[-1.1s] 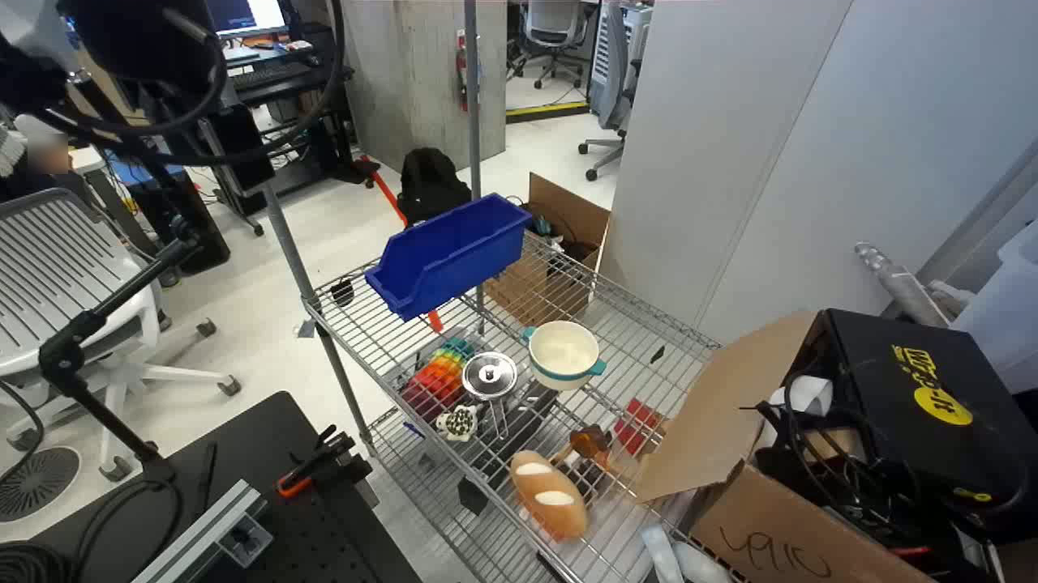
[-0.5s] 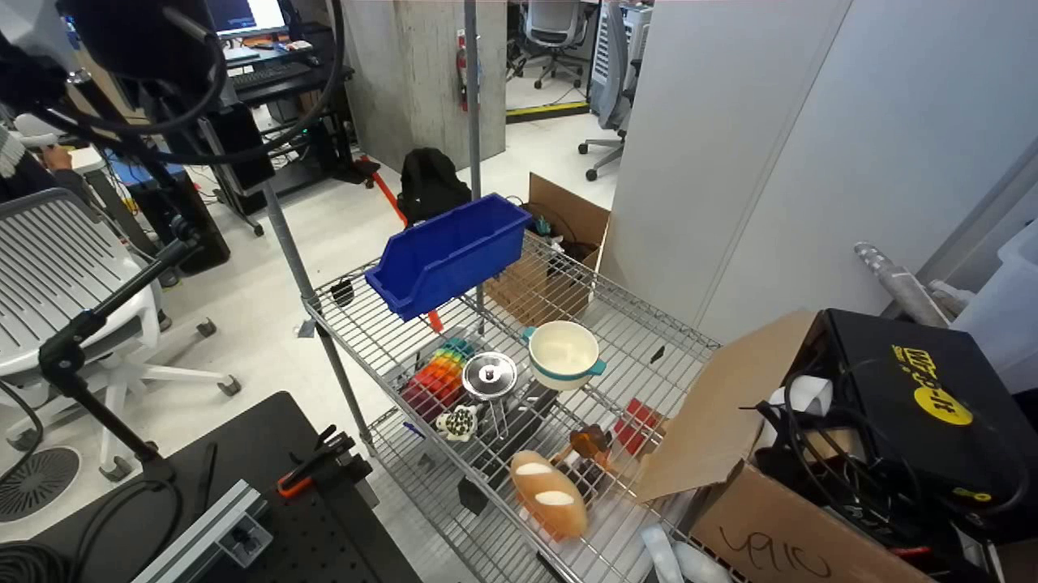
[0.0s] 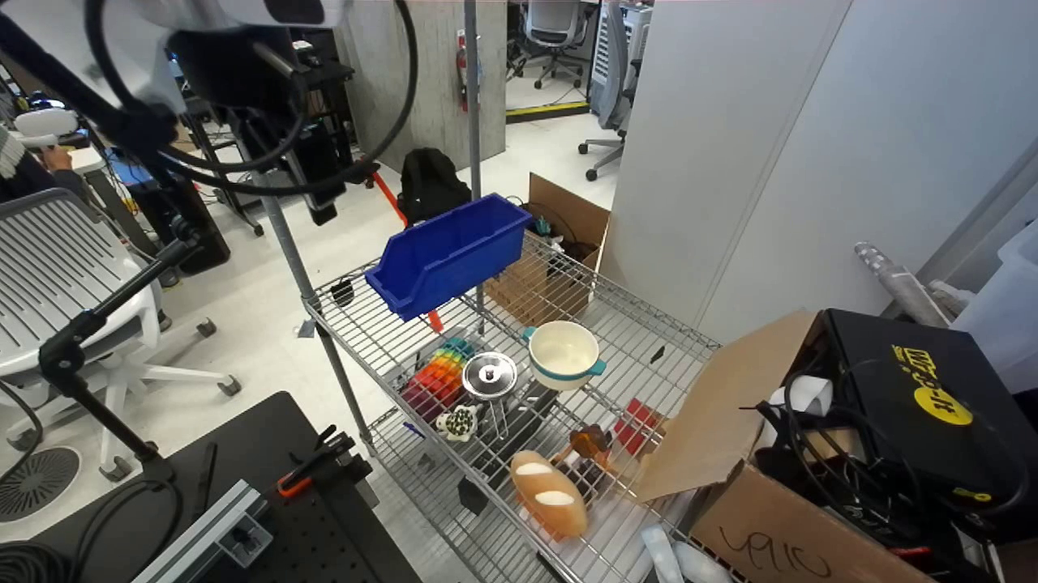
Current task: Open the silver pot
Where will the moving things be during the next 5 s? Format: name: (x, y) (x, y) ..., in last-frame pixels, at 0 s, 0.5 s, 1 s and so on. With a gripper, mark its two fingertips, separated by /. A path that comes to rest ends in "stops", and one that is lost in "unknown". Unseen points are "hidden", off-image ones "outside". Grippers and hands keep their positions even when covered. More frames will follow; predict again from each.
silver pot lid: (488, 374) (488, 374) (488, 374) (488, 374) (488, 374) (488, 374) (488, 374) (489, 374) (485, 370) (468, 353) (452, 349)
gripper: (326, 218)/(273, 172) (425, 258)/(379, 213) (480, 329)/(441, 288) (503, 367)/(466, 331) (506, 370)/(473, 339) (509, 373)/(478, 345) (509, 377)/(479, 349) (506, 381)/(485, 362) (496, 372)/(490, 366) (492, 353)/(486, 347) (445, 348)/(439, 343)

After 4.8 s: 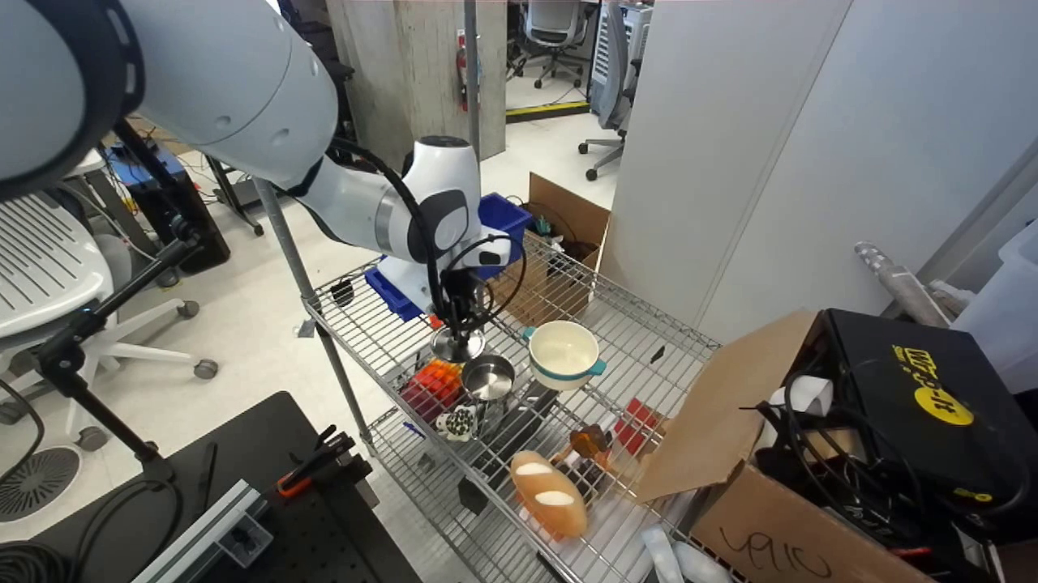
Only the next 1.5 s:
silver pot lid: (457, 343) (445, 357) (433, 371) (425, 381)
gripper: (464, 341)/(458, 336) (435, 363)/(428, 358) (437, 377)/(420, 367) (442, 382)/(404, 364)

